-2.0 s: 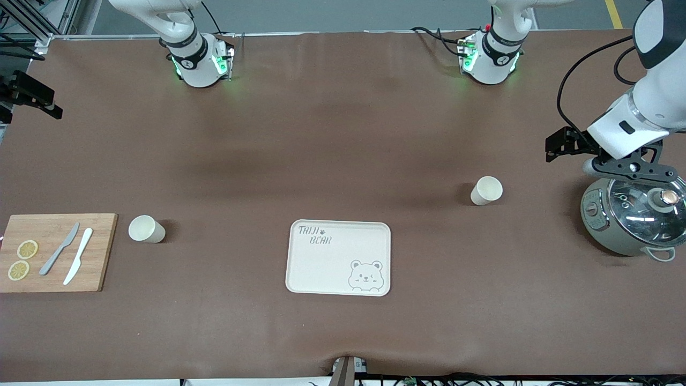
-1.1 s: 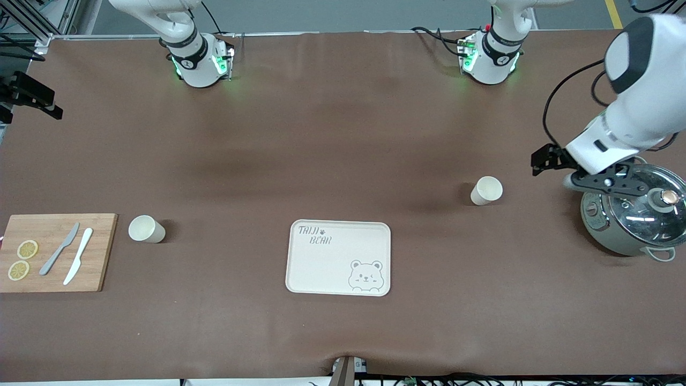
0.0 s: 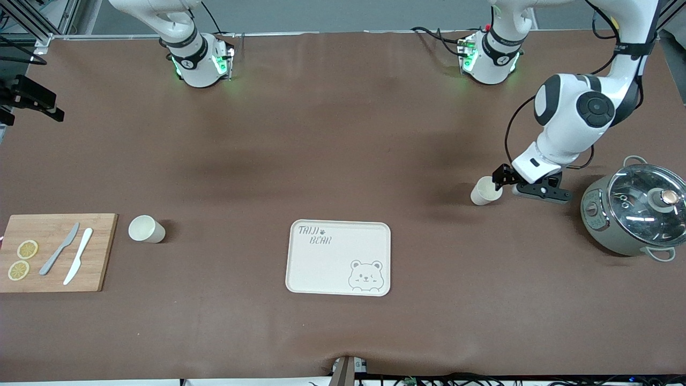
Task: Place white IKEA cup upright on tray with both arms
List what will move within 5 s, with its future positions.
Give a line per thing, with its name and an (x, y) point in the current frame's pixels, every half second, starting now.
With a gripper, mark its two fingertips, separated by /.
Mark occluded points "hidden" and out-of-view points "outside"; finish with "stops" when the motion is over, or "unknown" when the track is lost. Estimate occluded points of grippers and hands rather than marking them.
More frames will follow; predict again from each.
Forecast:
white cup: (487, 191) (487, 191) (487, 191) (487, 191) (486, 192) (486, 195) (486, 198) (465, 203) (439, 210) (394, 215) (372, 219)
robot's left gripper: (497, 189)/(529, 195) (488, 193)/(518, 199) (484, 193)/(512, 199) (493, 192)/(521, 198) (482, 192)/(509, 198) (488, 196)/(501, 199) (494, 200)/(495, 201) (478, 208)/(480, 208) (450, 214)/(451, 214) (403, 220)/(404, 220) (383, 223)/(384, 223)
robot's right gripper: (15, 121)/(61, 117) (15, 121)/(61, 118) (16, 121)/(62, 118) (18, 124)/(63, 120) (18, 127)/(63, 124) (22, 130)/(66, 126) (23, 132)/(67, 129) (23, 132)/(67, 129) (25, 134)/(68, 131) (28, 137)/(71, 134) (39, 150)/(80, 147)

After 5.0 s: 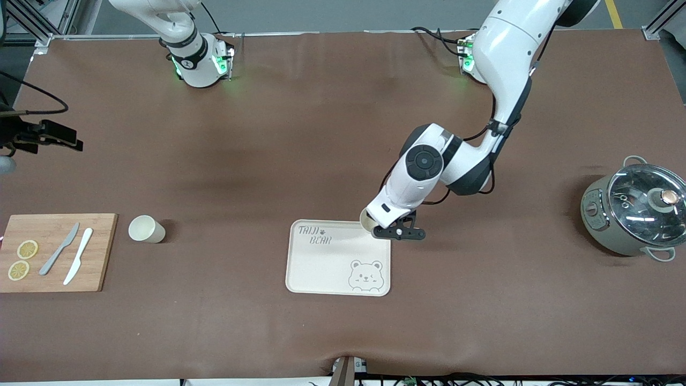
white cup: (372, 219) (369, 222) (372, 233) (372, 240) stops
white cup: (147, 229) (147, 229) (147, 229) (147, 229) (147, 229) (147, 229) (147, 229) (147, 230) (146, 233) (159, 242) (206, 250)
robot's left gripper: (382, 223)/(384, 223) (379, 227)/(380, 227) (380, 235)/(381, 235) (384, 245)/(385, 245) (382, 245)/(383, 245) (381, 246)/(382, 246) (371, 245)/(392, 246) (368, 248)/(398, 250) (378, 249)/(408, 251) (430, 245)/(465, 248) (491, 241)/(528, 248)
robot's right gripper: (39, 150)/(81, 147) (53, 175)/(93, 173) (68, 195)/(106, 193) (81, 217)/(116, 216) (99, 234)/(132, 233) (101, 229)/(131, 228) (113, 230)/(134, 229) (133, 230)/(136, 230) (134, 232)/(135, 232) (142, 242)/(144, 243) (195, 245)/(196, 246)

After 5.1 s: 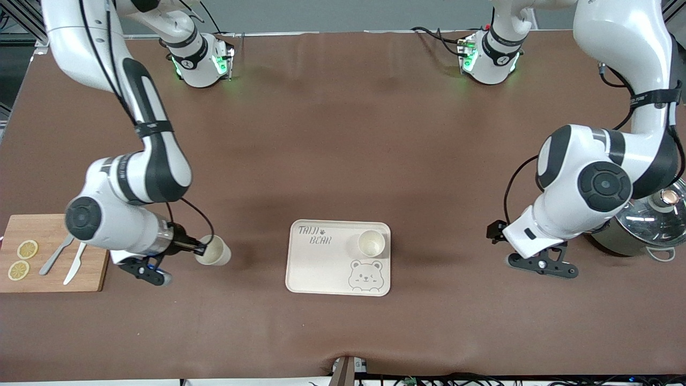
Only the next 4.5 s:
white cup: (213, 251) (263, 251) (308, 241) stops
robot's left gripper: (495, 241)/(533, 248) (528, 231)/(567, 239) (557, 212)/(598, 217) (544, 183)/(586, 185) (542, 159)/(587, 161) (535, 146)/(579, 148) (532, 144)/(574, 146) (547, 143)/(589, 145) (555, 143)/(597, 145) (554, 144)/(596, 146)
robot's right gripper: (203, 247)/(204, 247) (253, 245)/(254, 246) (298, 235)/(299, 235) (295, 235)/(297, 236) (286, 226)/(306, 238) (254, 218)/(280, 237) (192, 206)/(222, 226) (133, 186)/(167, 200) (74, 170)/(111, 179) (29, 140)/(73, 139)

